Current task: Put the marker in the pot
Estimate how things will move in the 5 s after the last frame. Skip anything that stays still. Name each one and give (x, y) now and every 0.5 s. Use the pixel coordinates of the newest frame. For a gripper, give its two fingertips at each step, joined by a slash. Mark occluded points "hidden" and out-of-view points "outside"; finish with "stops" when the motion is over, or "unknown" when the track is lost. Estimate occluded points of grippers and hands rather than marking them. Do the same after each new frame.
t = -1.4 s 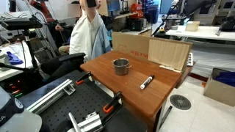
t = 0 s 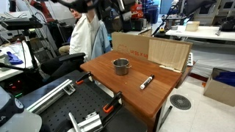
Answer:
gripper: (129, 32)/(113, 34) (148, 57)/(129, 54) (155, 73)/(136, 67) (160, 78)/(142, 72) (163, 90)/(146, 81) (163, 84)/(147, 77) (160, 86)/(145, 79) (154, 84)/(148, 81) (151, 82)/(151, 82) (154, 84)/(150, 82) (160, 84)/(148, 78)

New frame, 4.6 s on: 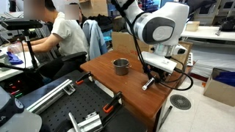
black and white marker: (149, 83) (150, 83) (150, 83) (151, 83) (151, 75) (143, 63) (136, 53) (134, 53) (126, 54) (122, 57) (122, 59)
gripper: (155, 84)/(150, 81) (161, 84)/(147, 77) (160, 83)/(149, 79) (155, 81)/(152, 79) (156, 73)/(152, 72) (149, 53)/(145, 52) (141, 49)/(139, 49) (140, 47)/(137, 47) (131, 49)/(128, 48) (126, 52)/(124, 52) (126, 56)/(123, 55)

